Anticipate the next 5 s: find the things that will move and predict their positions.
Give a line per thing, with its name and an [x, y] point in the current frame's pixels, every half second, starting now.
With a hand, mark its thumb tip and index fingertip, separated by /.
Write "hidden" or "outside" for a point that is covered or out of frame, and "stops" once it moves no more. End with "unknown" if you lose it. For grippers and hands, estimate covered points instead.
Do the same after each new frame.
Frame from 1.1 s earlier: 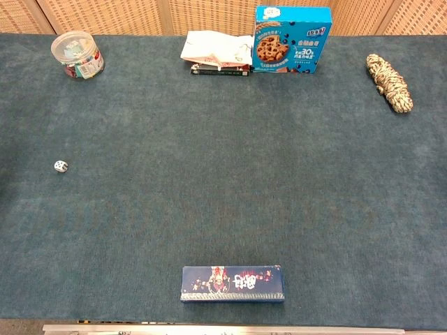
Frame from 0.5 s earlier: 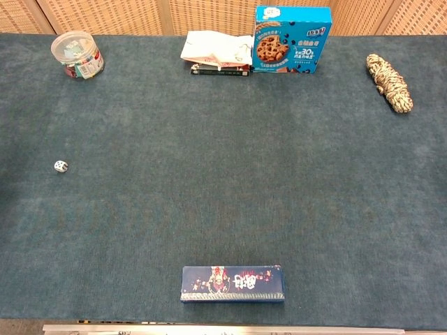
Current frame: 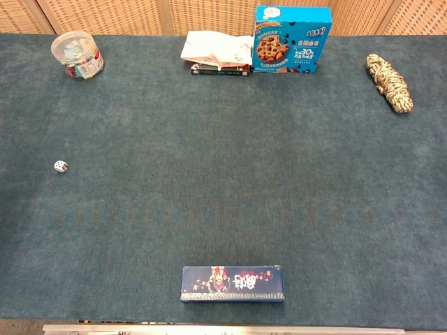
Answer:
small white die: [61, 166] [61, 166] [61, 166] [61, 166] [61, 166] [61, 166] [61, 166] [61, 166] [64, 163] [68, 160] [68, 158]
five-fingered robot hand: outside [0, 149]/[24, 158] [3, 156]/[39, 167] [19, 162]/[53, 171] [25, 163]/[56, 172] [28, 163]/[57, 173] [28, 164]/[56, 174] [29, 164]/[56, 174] [32, 159]/[60, 170] [39, 154]/[66, 165] [42, 152]/[68, 164]

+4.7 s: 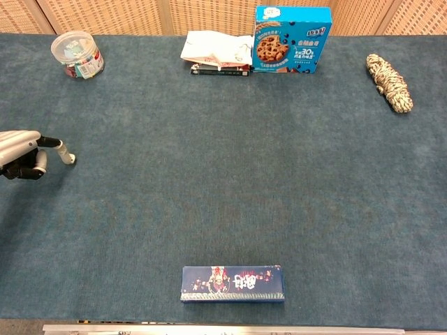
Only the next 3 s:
small white die: [69, 158] [67, 158] [66, 158] [66, 157] [66, 153] [65, 150] [64, 149]
five-fingered robot hand: [42, 151]/[68, 163] [42, 153]/[68, 164] [42, 155]/[67, 166] [41, 153]/[66, 164] [43, 148]/[68, 159] [41, 141]/[66, 152] [33, 134]/[62, 143]

